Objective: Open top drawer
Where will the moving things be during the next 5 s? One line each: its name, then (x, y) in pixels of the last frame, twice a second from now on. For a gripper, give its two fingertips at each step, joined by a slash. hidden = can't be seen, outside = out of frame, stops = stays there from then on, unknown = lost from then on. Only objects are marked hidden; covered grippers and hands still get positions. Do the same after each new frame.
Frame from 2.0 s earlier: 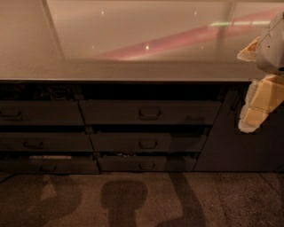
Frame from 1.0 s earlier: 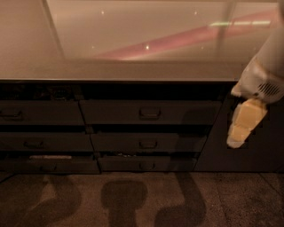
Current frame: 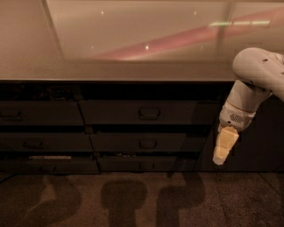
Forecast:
robot gripper: (217, 162)/(219, 130) (218, 175)/(222, 137) (224, 194)/(227, 144) (226, 210)/(227, 150) (223, 210)/(225, 149) (221, 194)/(227, 144) (221, 187)/(226, 141) (227, 187)/(226, 139) (238, 188)/(224, 141) stops

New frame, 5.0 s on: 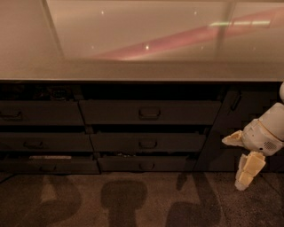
robot gripper: (240, 188)/(223, 141) (240, 185)/(219, 140) (237, 183)/(219, 138) (228, 176)/(216, 133) (212, 161)/(204, 119) (196, 146)/(192, 106) (189, 146)/(190, 104) (192, 161)/(196, 112) (189, 172)/(193, 121) (190, 154)/(195, 109) (188, 138)/(193, 99)

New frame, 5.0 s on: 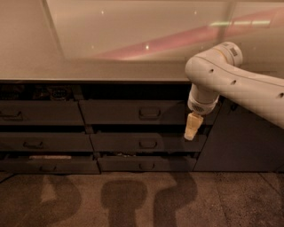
robot gripper: (188, 138)/(193, 99) (190, 138)/(196, 99) (194, 139)/(201, 99) (198, 140)/(200, 100) (198, 141)/(197, 102) (195, 139)/(197, 101) (192, 137)/(196, 101) (192, 135)/(197, 99) (191, 133)/(197, 94) (194, 146)/(199, 105) (195, 151)/(200, 109)

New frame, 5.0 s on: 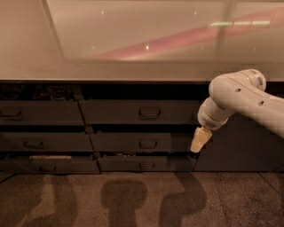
robot gripper: (195, 151)/(200, 109) (192, 144)/(197, 104) (189, 137)/(195, 98) (192, 137)/(195, 98) (194, 138)/(196, 98) (195, 137)/(197, 98) (194, 136)/(199, 97) (194, 132)/(199, 94) (196, 133)/(199, 97) (199, 133)/(198, 99) (198, 130)/(197, 97)

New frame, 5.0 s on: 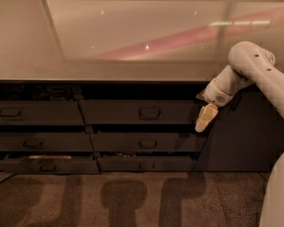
robot gripper: (198, 130)/(197, 97) (200, 130)/(199, 98) (201, 131)/(201, 97) (202, 132)/(203, 95) (201, 141)/(202, 100) (198, 147)/(198, 106) (197, 146)/(198, 106) (197, 139)/(198, 100) (198, 139)/(198, 100) (202, 141)/(196, 104) (201, 139)/(194, 102)

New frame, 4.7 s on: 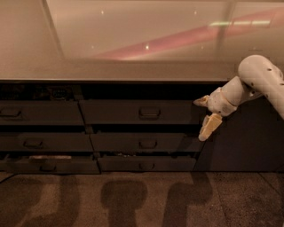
robot gripper: (201, 139)/(194, 102) (200, 139)/(194, 102) (197, 134)/(194, 98) (194, 129)/(193, 93) (194, 129)/(193, 93) (196, 130)/(196, 96) (196, 132)/(195, 95) (198, 134)/(196, 94) (195, 133)/(195, 95) (194, 131)/(195, 95) (193, 128)/(195, 96)

